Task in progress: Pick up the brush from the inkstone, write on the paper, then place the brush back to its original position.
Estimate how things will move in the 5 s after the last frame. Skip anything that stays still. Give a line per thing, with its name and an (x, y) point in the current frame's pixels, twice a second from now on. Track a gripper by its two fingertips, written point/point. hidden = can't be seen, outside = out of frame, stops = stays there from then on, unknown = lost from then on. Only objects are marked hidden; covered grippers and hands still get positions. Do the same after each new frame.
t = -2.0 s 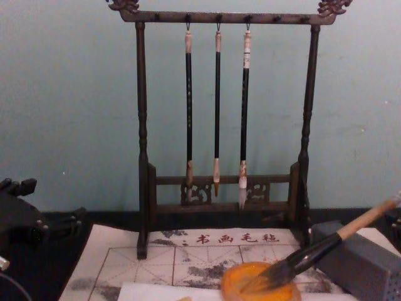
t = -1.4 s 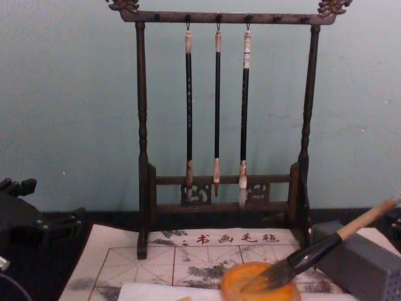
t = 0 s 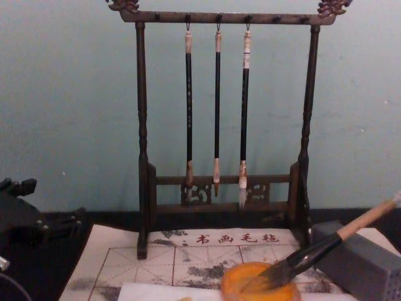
robot's right gripper: outside outside (386, 183)/outside (377, 177)/(389, 215) (374, 183)/(385, 222) (371, 183)/(381, 222) (371, 183)/(382, 221) (372, 183)/(382, 220) (373, 192)/(379, 213) (377, 199)/(379, 207) (377, 199)/(379, 207)

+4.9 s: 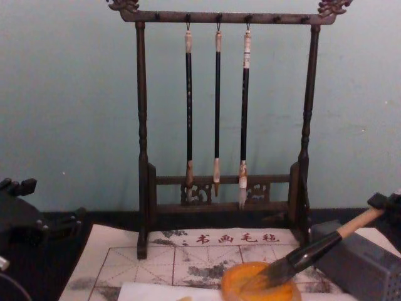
large calligraphy brush with wooden handle: (321, 244) (321, 244) (325, 241) (326, 229) (306, 216) (290, 219) (274, 226) (261, 241) (249, 258) (232, 277) (214, 292)
robot's right gripper: (377, 199)/(379, 207) (377, 199)/(379, 207) (380, 197)/(382, 205) (381, 185)/(382, 193) (359, 171)/(360, 179) (339, 167)/(340, 175) (324, 170)/(326, 178) (308, 176)/(309, 183) (288, 189)/(290, 196) (271, 200)/(273, 207) (246, 213)/(248, 219)

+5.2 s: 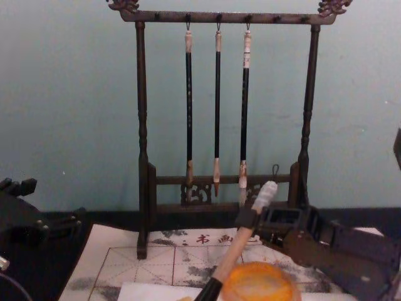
large calligraphy brush with wooden handle: (207, 297) (198, 300) (202, 300) (220, 292) (237, 280) (252, 258) (257, 253) (273, 243) (292, 231) (311, 219) (316, 227)
robot's right gripper: (241, 215)/(244, 221) (231, 225)/(234, 231) (234, 227)/(237, 232) (251, 219)/(254, 225) (273, 208)/(275, 214) (291, 189)/(293, 196) (295, 187)/(297, 193) (319, 176)/(321, 183) (346, 172)/(348, 179) (364, 172)/(367, 180) (366, 181)/(370, 189)

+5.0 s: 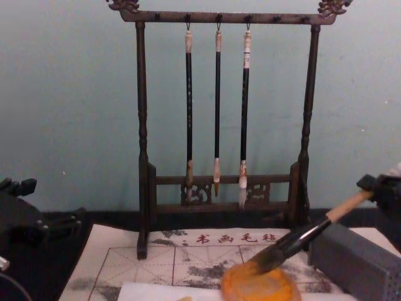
large calligraphy brush with wooden handle: (316, 227) (318, 236) (319, 241) (319, 245) stops
robot's right gripper: (366, 181)/(370, 189) (370, 191)/(373, 198) (371, 198)/(374, 205) (374, 203)/(377, 211) (374, 204)/(377, 212) (374, 204)/(377, 212) (368, 195)/(379, 219) (366, 188)/(383, 227) (371, 184)/(389, 222) (394, 200)/outside outside

